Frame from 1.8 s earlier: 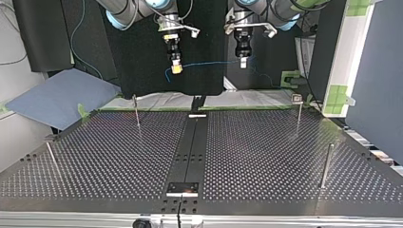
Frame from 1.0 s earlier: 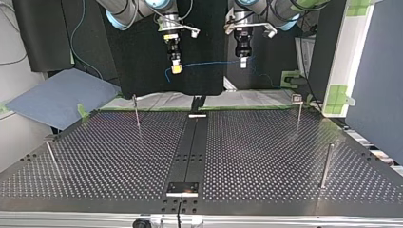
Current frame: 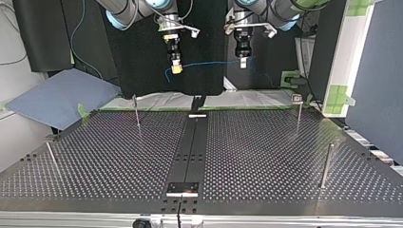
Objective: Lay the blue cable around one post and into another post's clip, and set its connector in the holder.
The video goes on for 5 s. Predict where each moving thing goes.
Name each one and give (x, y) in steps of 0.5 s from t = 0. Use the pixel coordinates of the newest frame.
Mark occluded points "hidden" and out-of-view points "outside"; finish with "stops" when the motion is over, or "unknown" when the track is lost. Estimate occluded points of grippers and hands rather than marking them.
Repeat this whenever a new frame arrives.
blue cable: (223, 62) (223, 62) (225, 56) (226, 55) (228, 64) (229, 72) (230, 80) (244, 93) (260, 103) (277, 113) (294, 122)
robot's left gripper: (242, 67) (242, 67) (241, 63) (241, 63) (249, 72) (257, 75) (266, 85) (280, 100) (303, 106) (324, 121) (343, 136)
robot's right gripper: (177, 69) (177, 69) (186, 64) (190, 61) (183, 65) (180, 71) (176, 85) (178, 92) (182, 101) (199, 107) (209, 117)

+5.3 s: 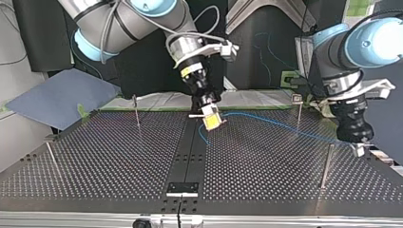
blue cable: (305, 134) (320, 147) (318, 154) (318, 158) (313, 156) (310, 155) (308, 154) (305, 153) (300, 154) (294, 154) (286, 153)
robot's left gripper: (360, 153) (388, 173) (375, 175) (374, 181) (362, 177) (358, 174) (341, 166) (344, 160) (340, 160) stops
robot's right gripper: (213, 121) (221, 128) (223, 137) (227, 139) (226, 137) (222, 137) (221, 135) (218, 131) (204, 124) (192, 117) (169, 115)

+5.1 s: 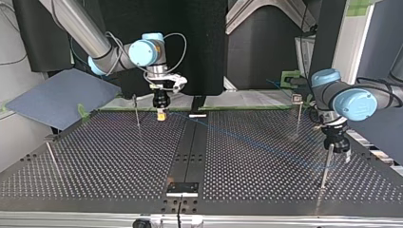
blue cable: (285, 153) (272, 151) (261, 144) (259, 137) (256, 130) (253, 123) (254, 126) (251, 125) stops
robot's right gripper: (164, 115) (139, 110) (122, 100) (110, 87) (113, 73) (115, 74) (118, 78) (110, 73) (103, 67) (107, 62) (110, 70)

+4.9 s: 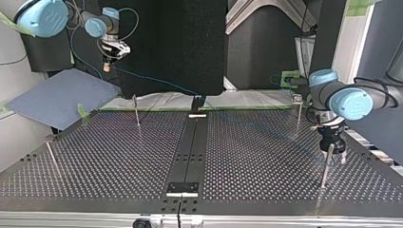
robot's left gripper: (335, 159) (334, 159) (332, 157) (335, 148) (324, 142) (321, 142) (327, 146) (327, 144) (333, 139) (349, 130) (381, 143)
robot's right gripper: (109, 68) (105, 78) (101, 84) (101, 84) (103, 84) (104, 84) (105, 84) stops

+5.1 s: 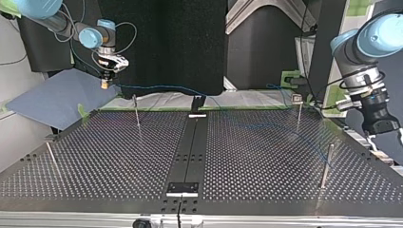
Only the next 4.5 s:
robot's left gripper: (390, 146) outside outside outside outside (360, 155) (350, 141) (342, 128) (335, 116) (333, 115)

